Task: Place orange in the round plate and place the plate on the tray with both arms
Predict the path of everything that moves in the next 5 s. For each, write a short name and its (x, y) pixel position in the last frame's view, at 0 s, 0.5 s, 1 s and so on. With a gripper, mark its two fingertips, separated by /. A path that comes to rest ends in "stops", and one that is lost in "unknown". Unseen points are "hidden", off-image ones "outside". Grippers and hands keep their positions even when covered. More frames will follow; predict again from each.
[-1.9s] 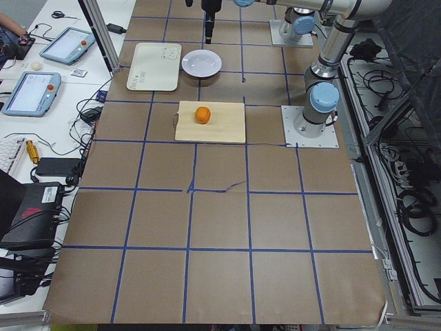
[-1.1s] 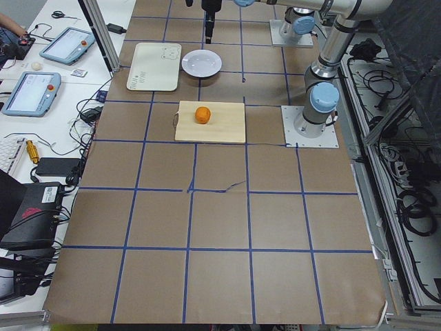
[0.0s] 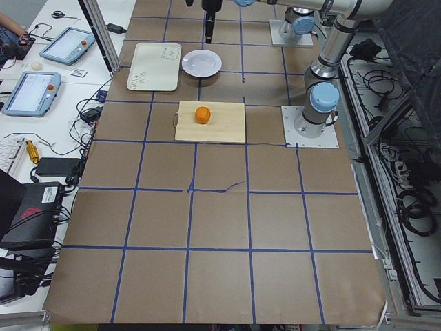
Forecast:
orange: (203, 115) (203, 115) (203, 115) (203, 115) (203, 115) (202, 113) (202, 111) (201, 100) (200, 72) (201, 58) (203, 61)
robot's left gripper: (209, 44)/(210, 31) (209, 44)/(210, 31) (206, 56)/(206, 43) (204, 90)/(205, 76) (201, 111)/(203, 98) (200, 119)/(203, 106) (200, 119)/(203, 109) (193, 106)/(195, 96) (195, 76)/(194, 66) (202, 63)/(199, 53) (206, 68)/(202, 57)

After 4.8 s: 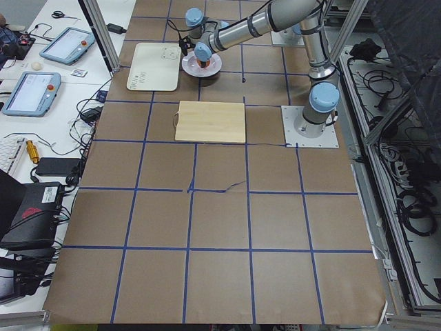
robot's left gripper: (205, 67)/(202, 58) (202, 65)/(198, 51) (202, 54)/(199, 40) (211, 44)/(211, 31) (211, 44)/(214, 32) (208, 48)/(212, 35) (208, 48)/(212, 36) (208, 49)/(211, 37) stops
robot's right gripper: (208, 1)/outside outside outside (205, 6)/outside (202, 24)/(207, 21) (204, 38)/(209, 40) (201, 40)/(205, 45) (201, 42)/(203, 47) (201, 43)/(202, 50) (203, 47)/(204, 53) (206, 52)/(206, 57)

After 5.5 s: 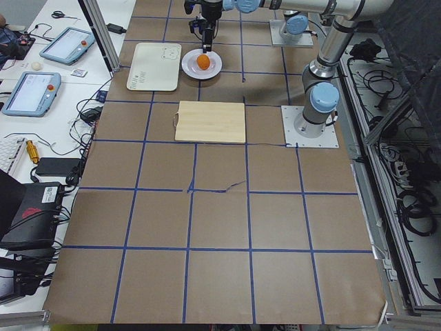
orange: (203, 62) (203, 62) (199, 60) (185, 54) (171, 48) (165, 54) (159, 61) (159, 62) (162, 61) stops
round white plate: (202, 64) (202, 65) (197, 62) (184, 52) (172, 45) (165, 51) (159, 57) (157, 60) stops
robot's right gripper: (206, 55)/(207, 57) (207, 55)/(207, 57) (206, 54)/(206, 55) (200, 46)/(200, 47) (179, 37)/(179, 38) (165, 43)/(166, 43) (165, 49)/(165, 50) (165, 50)/(167, 53) (160, 41)/(166, 45) (163, 28)/(169, 28) (183, 8)/(188, 3)

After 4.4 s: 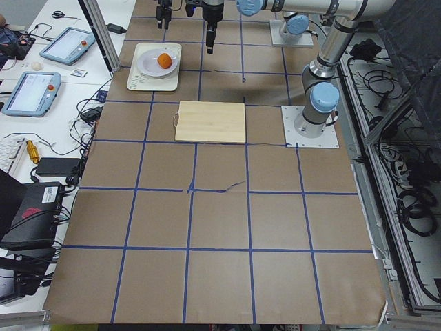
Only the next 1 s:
robot's right gripper: (162, 30)/(168, 31) (180, 11)/(185, 7) outside

